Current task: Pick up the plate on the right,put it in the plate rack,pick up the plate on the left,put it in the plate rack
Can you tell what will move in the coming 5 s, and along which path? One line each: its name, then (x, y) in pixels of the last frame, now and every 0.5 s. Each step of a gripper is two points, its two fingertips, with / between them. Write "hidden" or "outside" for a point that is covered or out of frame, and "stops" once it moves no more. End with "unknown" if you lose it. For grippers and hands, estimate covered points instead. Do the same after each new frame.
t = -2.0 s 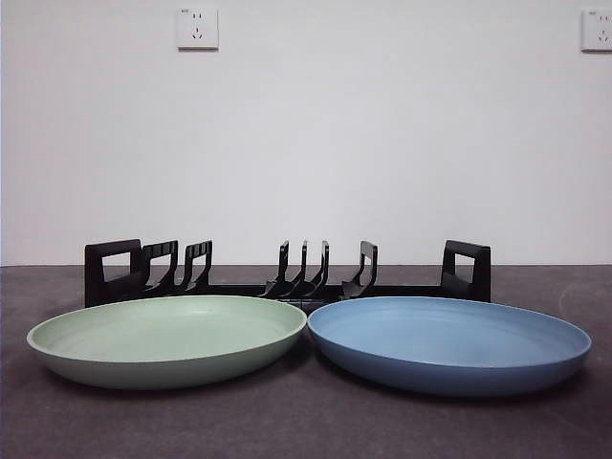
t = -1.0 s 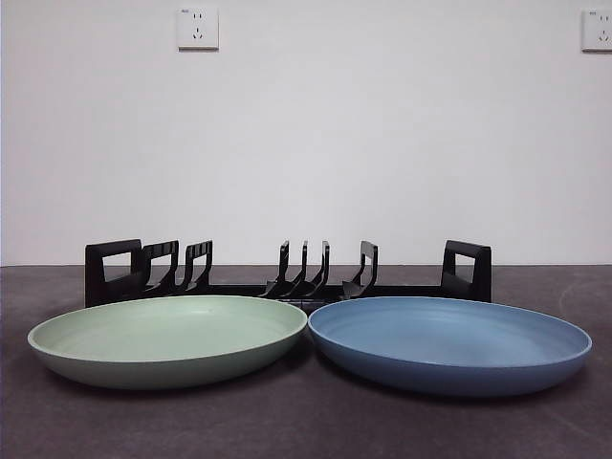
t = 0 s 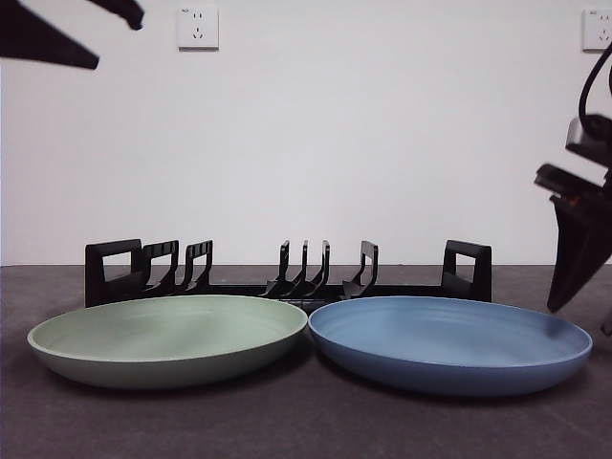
blue plate: (449, 345) (453, 339) (462, 288) (459, 220) (424, 200) (400, 196) (343, 148) (270, 53) (224, 92) (216, 136) (203, 168)
left gripper: (139, 25)/(97, 63) (195, 37)/(153, 68) (272, 51)/(243, 74) (327, 168)/(343, 161) (352, 200)/(357, 217) (352, 208)/(358, 227) (369, 166)/(373, 182) outside (254, 29)/(248, 31) (240, 73)/(234, 74) (227, 104)/(220, 105)
right gripper: (552, 309)/(604, 331) (555, 348)/(572, 352) (564, 279)/(574, 283) (571, 205)/(580, 209) (536, 190)/(546, 195) (519, 155)/(534, 164) (493, 10)/(535, 44) outside outside outside outside

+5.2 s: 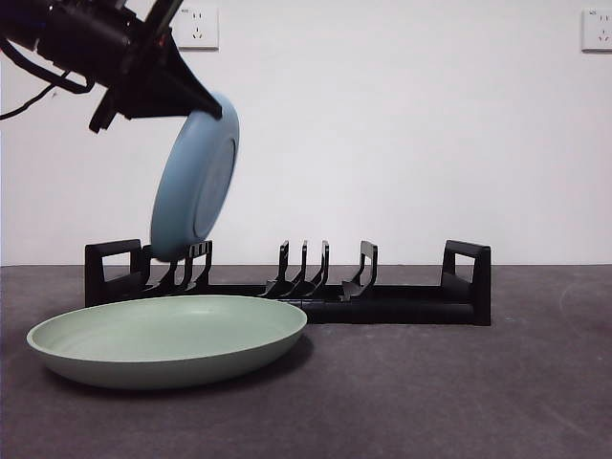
blue plate: (195, 177) (183, 206) (182, 214) stops
light green plate: (167, 341) (167, 341) (167, 341) (167, 341) (167, 341) (169, 341) (193, 327) (258, 232) (309, 156) (348, 113) (398, 99)
left gripper: (221, 113)/(214, 114) (210, 145)/(203, 144) (215, 126)/(183, 147) outside outside outside outside (258, 166)/(279, 158) (285, 144)/(301, 147) (327, 109)/(337, 129) (427, 55)/(433, 67)
right gripper: outside outside (507, 0)/(527, 15) (399, 129)/(432, 153) (306, 264)/(344, 289) (294, 325)/(316, 335) (324, 307)/(331, 307) (385, 206)/(392, 209) (433, 126)/(442, 130) (469, 70)/(481, 76) outside

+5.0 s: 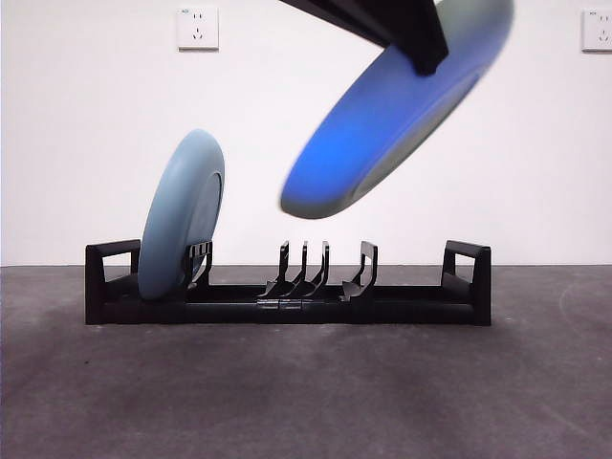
light green plate: (398, 101) (394, 41) (367, 101) (346, 131) (347, 165) (353, 187) (359, 202) (361, 220) stops
left gripper: (427, 55)/(433, 67) outside (369, 49)/(361, 53) (364, 65)/(356, 68) (368, 109)/(359, 111) (377, 138)/(368, 139) (382, 156)/(368, 156) (386, 144)/(356, 154) (407, 88)/(361, 113) outside outside

